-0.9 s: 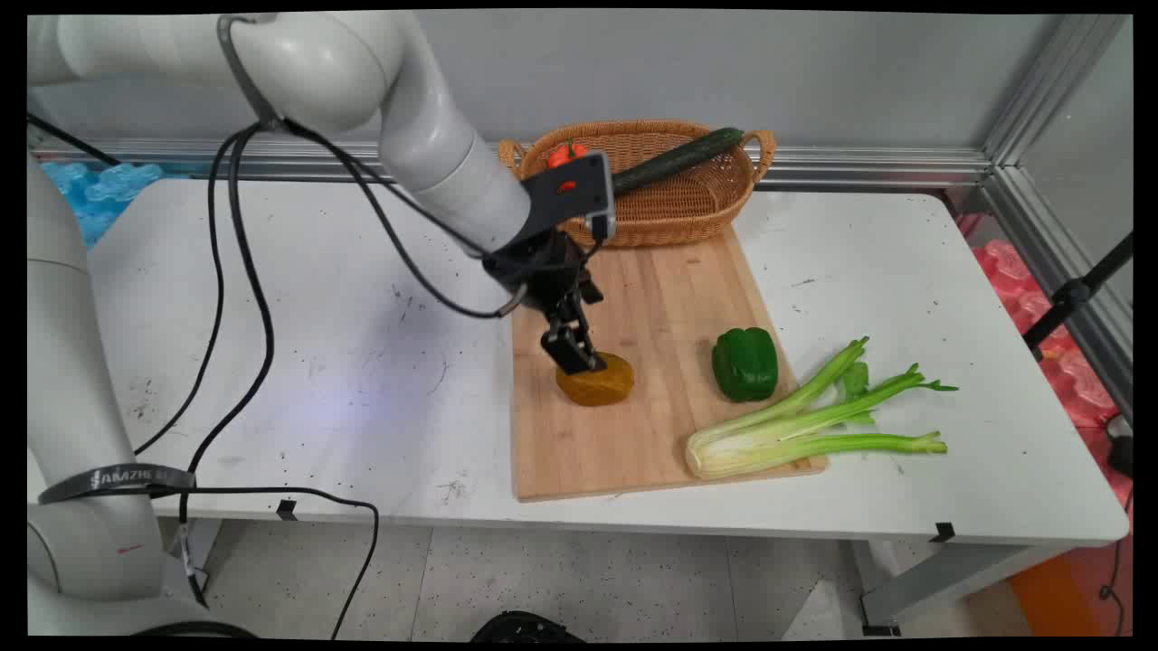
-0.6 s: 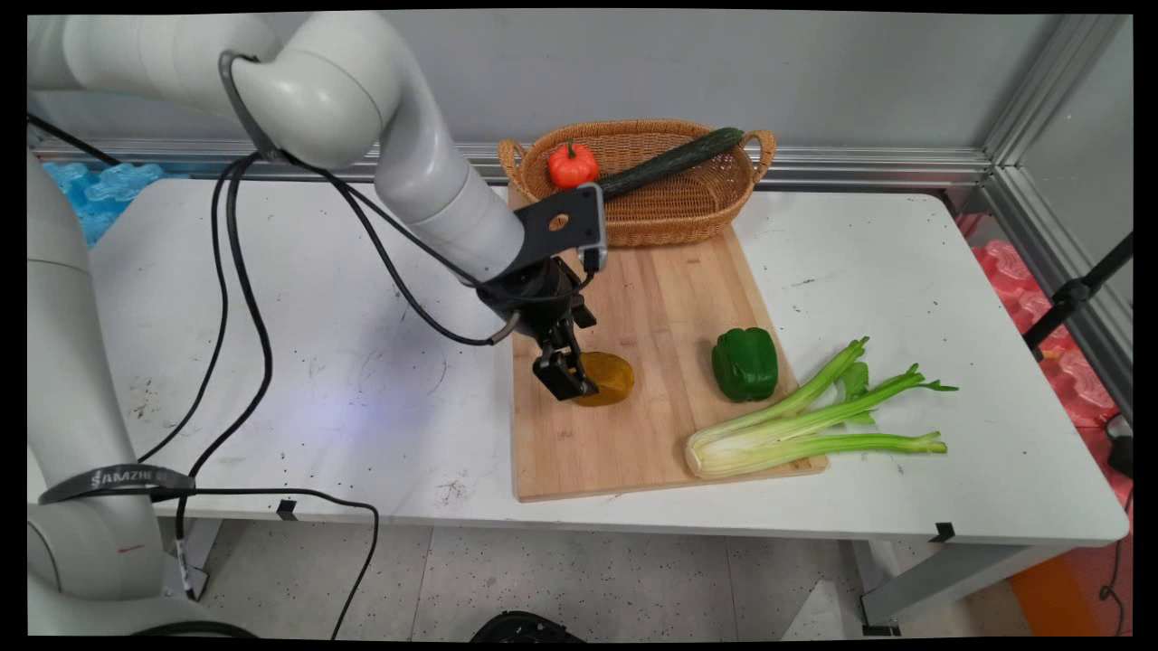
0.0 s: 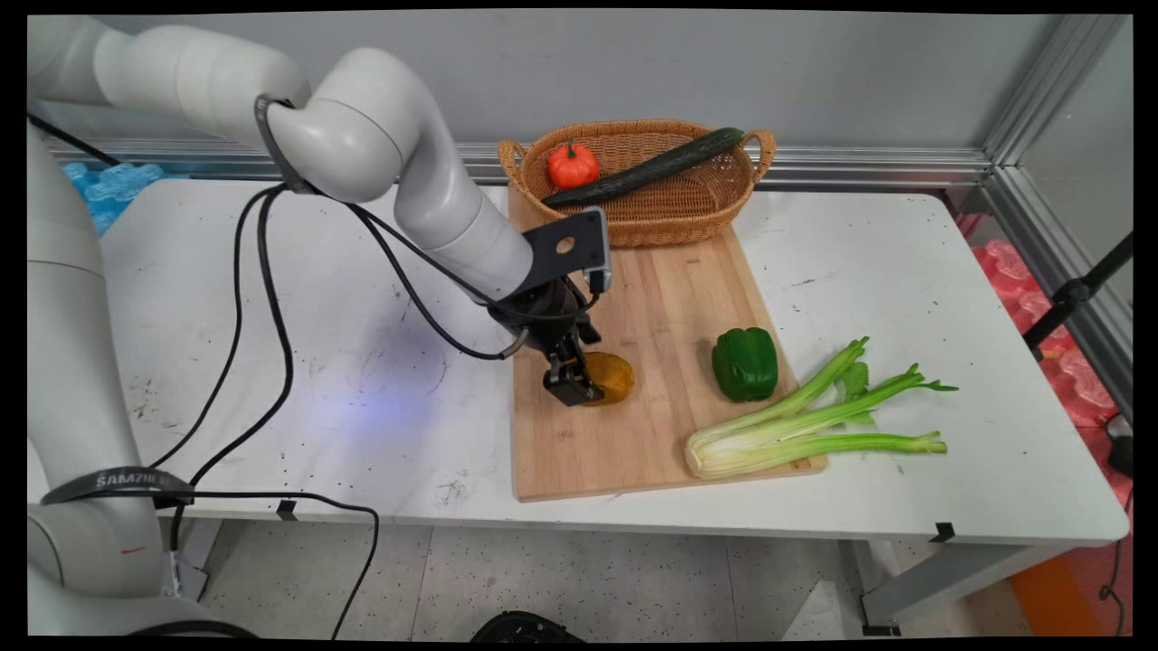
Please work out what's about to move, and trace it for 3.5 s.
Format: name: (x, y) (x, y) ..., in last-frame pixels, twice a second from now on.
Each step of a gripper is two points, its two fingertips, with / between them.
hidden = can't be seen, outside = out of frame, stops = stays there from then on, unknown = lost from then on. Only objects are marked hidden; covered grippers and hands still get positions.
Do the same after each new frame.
yellow-brown potato: (595, 378) (597, 373) (599, 354) (634, 267) (674, 189) (692, 168) stops
robot gripper: (586, 403)/(595, 371) (595, 396)/(599, 364) (597, 376)/(601, 345) (633, 289)/(636, 260) (674, 209)/(676, 180) (693, 189)/(694, 160) stops

